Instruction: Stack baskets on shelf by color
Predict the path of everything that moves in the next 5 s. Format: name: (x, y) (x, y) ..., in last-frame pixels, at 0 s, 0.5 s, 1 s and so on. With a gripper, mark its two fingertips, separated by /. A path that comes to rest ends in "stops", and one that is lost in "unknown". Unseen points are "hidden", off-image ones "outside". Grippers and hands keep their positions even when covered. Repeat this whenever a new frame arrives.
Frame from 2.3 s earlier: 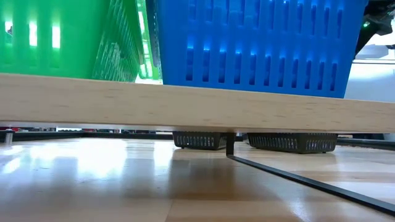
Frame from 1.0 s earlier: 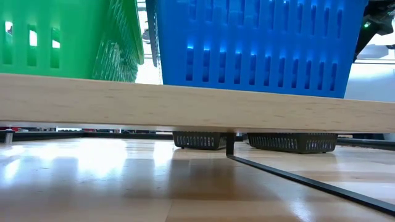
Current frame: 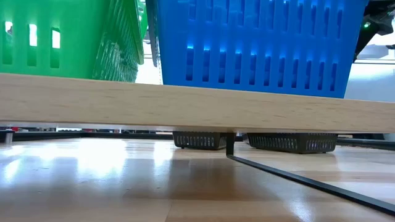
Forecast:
green plastic basket: (67, 35) (59, 38) (54, 40) (54, 39) (55, 39) (60, 40) (61, 40) (62, 40) (66, 39) (69, 37) (71, 36)
green plastic basket: (90, 11) (86, 14) (81, 17) (74, 21) (72, 22) (89, 16) (83, 20) (75, 25) (69, 31) stops

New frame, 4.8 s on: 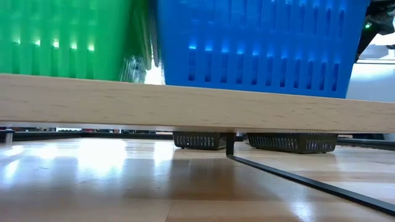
blue plastic basket: (259, 41) (263, 41) (267, 41) stops
left gripper: outside outside outside outside (117, 55)/(142, 55) (148, 94)/(170, 91) (164, 113)/(176, 111) (165, 111)/(171, 110) (155, 91)/(161, 90) (121, 64)/(128, 63) outside

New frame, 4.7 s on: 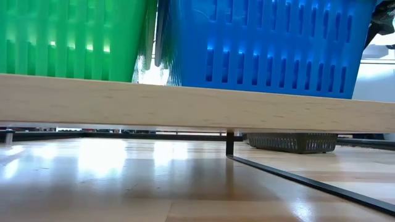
dark grey plastic basket: (293, 133) (293, 133) (293, 133) (293, 133) (293, 133) (293, 133) (276, 132) (255, 132) (235, 132) (235, 132) (222, 131)
right gripper: (338, 67)/(352, 67) (338, 67)/(352, 67) (338, 67)/(352, 67) (338, 67)/(352, 67) (338, 67)/(352, 67) (322, 85)/(342, 86) (303, 98)/(321, 100) (285, 109)/(297, 110) (267, 120)/(274, 120) (264, 113)/(277, 115) (251, 112)/(267, 114)

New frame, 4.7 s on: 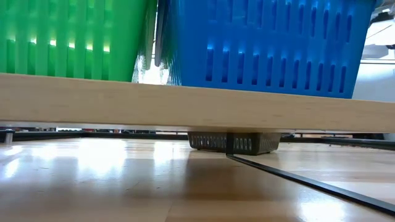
dark grey plastic basket: (235, 132) (214, 131) (194, 130) (194, 130) (194, 130) (194, 130) (194, 130) (193, 130) (189, 129) hidden hidden
left gripper: outside outside outside (151, 91)/(173, 86) (154, 100)/(175, 96) (156, 109)/(174, 106) (156, 114)/(169, 112) (155, 115)/(162, 114) (153, 112)/(160, 110) (149, 97)/(156, 95) (125, 75)/(131, 74)
right gripper: (262, 111)/(278, 112) (244, 113)/(259, 115) (225, 116)/(241, 117) (244, 95)/(261, 96) (265, 77)/(282, 78) (279, 66)/(297, 68) (295, 62)/(312, 63) (312, 62)/(330, 63) (304, 62)/(322, 63) (315, 62)/(332, 63) (317, 61)/(334, 62)

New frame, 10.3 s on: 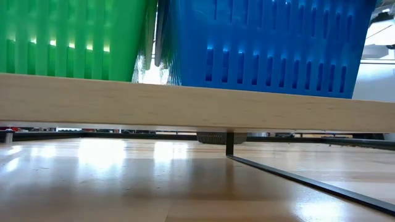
dark grey plastic basket: (222, 131) (215, 131) (205, 131) (193, 131) (193, 131) (193, 131) (193, 131) (194, 130) (194, 129) hidden hidden
left gripper: outside outside outside outside outside (162, 87)/(179, 82) (166, 107)/(177, 104) (168, 118)/(175, 117) (169, 99)/(176, 97) (159, 54)/(165, 52) (142, 28)/(148, 27)
right gripper: outside outside (226, 120)/(236, 121) (215, 120)/(225, 120) outside outside outside outside outside outside outside

